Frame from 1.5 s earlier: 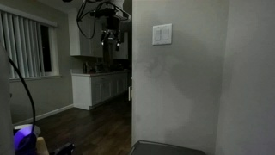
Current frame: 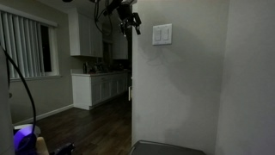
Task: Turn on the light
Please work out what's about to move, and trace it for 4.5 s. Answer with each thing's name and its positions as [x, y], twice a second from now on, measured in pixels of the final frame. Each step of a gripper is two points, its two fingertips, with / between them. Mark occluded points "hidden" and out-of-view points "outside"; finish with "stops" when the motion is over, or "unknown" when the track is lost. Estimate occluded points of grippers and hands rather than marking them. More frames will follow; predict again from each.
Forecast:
right gripper: [126, 38]/[139, 34] [138, 40]/[145, 37] [150, 38]/[154, 36] [163, 31]/[166, 29] [161, 34]/[164, 32] [157, 36]/[160, 34] [157, 34]/[160, 32] [157, 33]/[159, 32] [152, 35]/[155, 34] [147, 35]/[150, 34]

